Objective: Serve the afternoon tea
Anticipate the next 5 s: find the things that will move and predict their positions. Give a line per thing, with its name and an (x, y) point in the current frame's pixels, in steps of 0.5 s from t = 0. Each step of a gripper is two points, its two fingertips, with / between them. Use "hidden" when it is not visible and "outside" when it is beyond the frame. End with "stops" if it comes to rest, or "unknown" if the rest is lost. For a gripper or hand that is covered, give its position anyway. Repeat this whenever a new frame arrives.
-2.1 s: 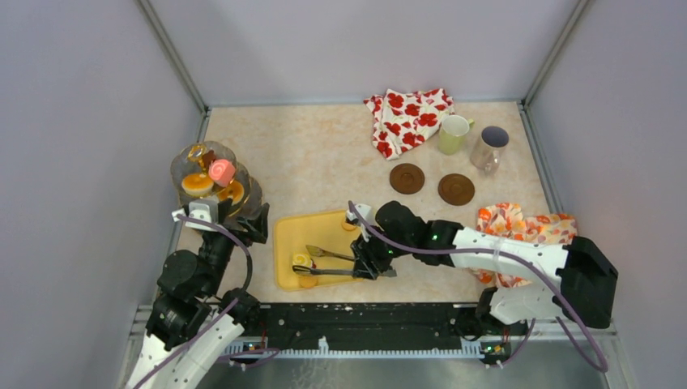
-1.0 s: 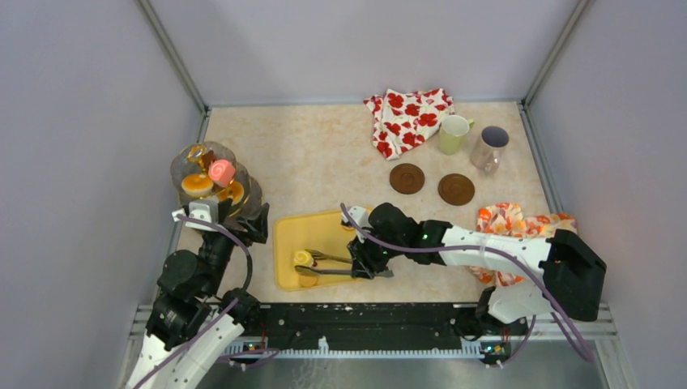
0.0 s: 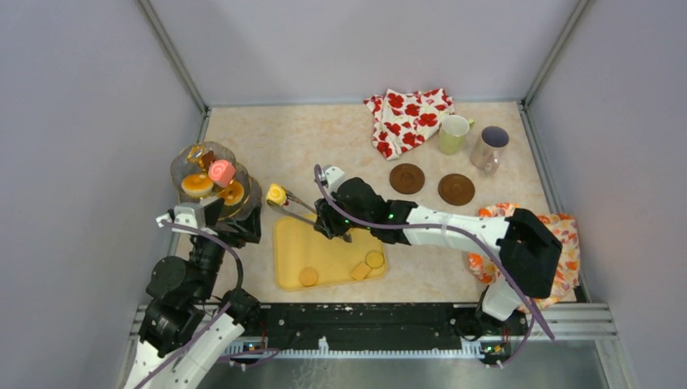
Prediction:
metal serving tongs: (307, 217) (291, 207) (282, 207) (270, 204) (262, 202) (265, 203) (284, 213) (310, 227) (328, 263) (340, 271) (340, 272)
yellow swiss roll cake: (277, 194) (261, 186) (254, 187) hidden hidden hidden hidden hidden hidden hidden hidden
robot's right gripper: (316, 225)/(323, 220) (299, 217)/(306, 211) (290, 215)/(298, 210) (275, 216)/(282, 211) (264, 213)/(273, 208) (268, 217)/(278, 211) (281, 220)/(290, 213) (315, 232)/(325, 224) (337, 271)/(345, 261) (353, 281)/(361, 271) (352, 280)/(360, 270)

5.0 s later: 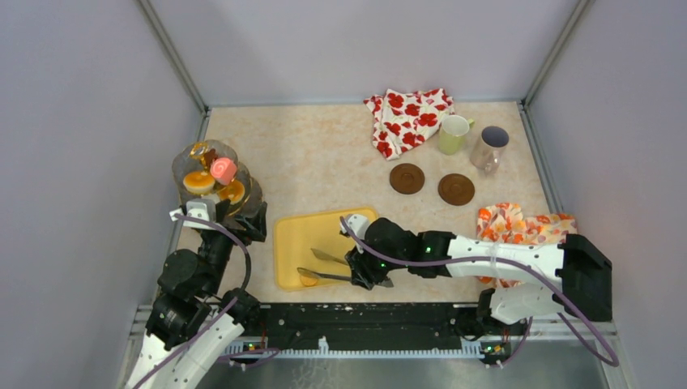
metal serving tongs: (340, 272) (344, 273) (353, 264) (350, 266) (351, 268) (349, 266) (339, 254) (301, 230) (274, 232) (259, 231) (246, 230)
round orange biscuit: (308, 277) (313, 272) (321, 256) (321, 259) (321, 258) (318, 254) (309, 242) (272, 213) (245, 218) hidden hidden
robot's left gripper: (230, 198)/(265, 201) (230, 198)/(265, 201) (230, 198)/(265, 201) (230, 198)/(265, 201) (230, 198)/(265, 201) (230, 198)/(265, 201) (230, 198)/(265, 201) (220, 193)/(256, 196) (215, 194)/(251, 196) stops
robot's right gripper: (352, 280)/(360, 270) (358, 282)/(365, 272) (364, 276)/(372, 267) (360, 275)/(368, 265) (362, 279)/(371, 269) (362, 276)/(369, 269) (348, 262)/(355, 255) (309, 238)/(316, 232) (279, 240)/(286, 233) (264, 244)/(271, 238) (248, 241)/(256, 235)

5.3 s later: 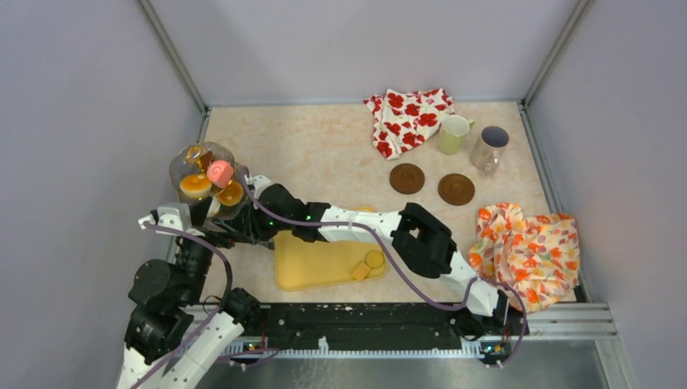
metal serving tongs: (236, 229) (262, 233) (293, 238) (343, 236) (373, 247) (375, 245) (373, 245) (371, 245) (371, 245) (363, 240) (328, 237)
round orange biscuit: hidden hidden hidden (350, 222) (350, 222) (350, 222) (350, 221) (349, 221) (349, 221) (338, 218) (299, 219)
robot's left gripper: (212, 195)/(249, 198) (212, 196)/(249, 199) (215, 196)/(251, 199) (244, 196)/(277, 203) (254, 196)/(287, 204) stops
robot's right gripper: (241, 238)/(249, 233) (263, 247)/(271, 242) (300, 248)/(308, 240) (350, 247)/(359, 240) (379, 257)/(389, 252) (380, 253)/(391, 248) (379, 254)/(390, 249) (377, 254)/(387, 250) (378, 254)/(386, 250) (371, 250)/(378, 246) (341, 241)/(349, 237)

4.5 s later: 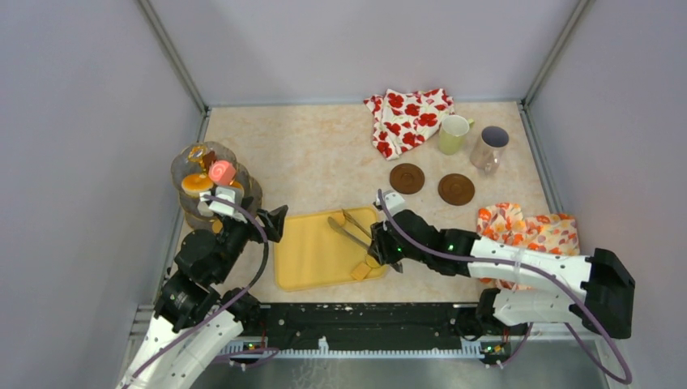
metal serving tongs: (363, 240) (326, 237) (289, 234) (270, 229) (263, 225) (268, 224) (298, 230) (340, 243) (372, 256) (388, 276) (395, 283)
round orange biscuit: (337, 218) (297, 219) (256, 219) hidden hidden hidden hidden hidden hidden hidden hidden
robot's right gripper: (370, 249)/(378, 245) (339, 240)/(346, 236) (294, 242)/(301, 237) (274, 239)/(281, 234) (267, 239)/(276, 233) (273, 238)/(282, 232) (303, 239)/(312, 233) (347, 253)/(356, 247) (381, 267)/(389, 261) (396, 285)/(405, 280) (400, 290)/(410, 284)

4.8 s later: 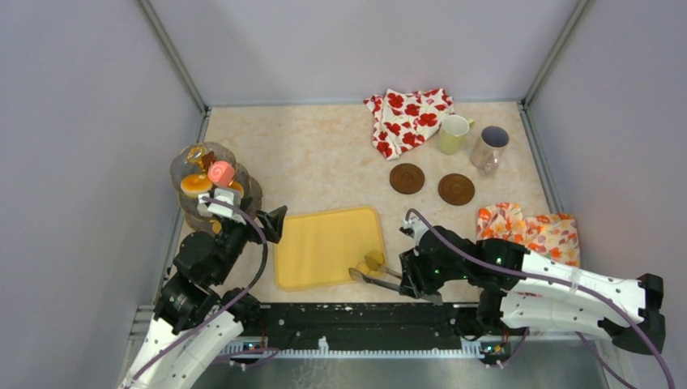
metal serving tongs: (394, 283) (396, 285) (394, 284) (389, 281) (378, 269) (348, 246) (309, 231) (281, 224) (273, 221) (272, 219) (281, 220)
square orange biscuit: (361, 272) (363, 270) (362, 270) (357, 266) (347, 252) (319, 228) (278, 214) (253, 209) stops
robot's left gripper: (253, 197)/(286, 205) (254, 196)/(286, 205) (254, 196)/(286, 205) (254, 196)/(286, 205) (253, 196)/(286, 205) (240, 197)/(274, 203) (233, 198)/(268, 202) stops
robot's right gripper: (400, 290)/(409, 284) (404, 293)/(413, 287) (401, 294)/(411, 288) (396, 292)/(405, 286) (388, 278)/(396, 272) (358, 257)/(366, 251) (308, 239)/(315, 233) (286, 233)/(294, 227) (278, 233)/(286, 227) (279, 231)/(288, 224) (284, 229)/(294, 221)

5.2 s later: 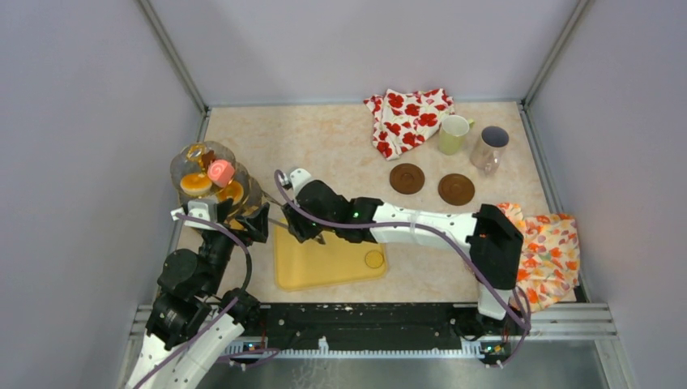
metal serving tongs: (287, 220) (334, 240) (379, 259) (399, 271) (399, 274) (396, 277) (388, 271) (379, 265) (367, 257) (317, 240) (282, 237)
round yellow sandwich cookie: (374, 259) (374, 259) (374, 259) (375, 257) (373, 258) (371, 260) (363, 254) (355, 247) (342, 239) (290, 222) (251, 224)
robot's left gripper: (233, 198)/(268, 202) (233, 197)/(268, 202) (234, 197)/(269, 202) (235, 197)/(269, 202) (235, 197)/(269, 202) (234, 197)/(269, 202) (234, 197)/(269, 202) (235, 198)/(269, 202) (234, 198)/(268, 203) (217, 190)/(254, 193) (210, 188)/(247, 192)
robot's right gripper: (291, 230)/(300, 222) (341, 250)/(351, 243) (387, 267)/(397, 262) (404, 279)/(416, 275) (403, 284)/(414, 280) (401, 287)/(412, 282) (401, 289)/(412, 284) (402, 286)/(410, 281) (375, 265)/(384, 261) (324, 249)/(332, 244) (277, 251)/(284, 246)

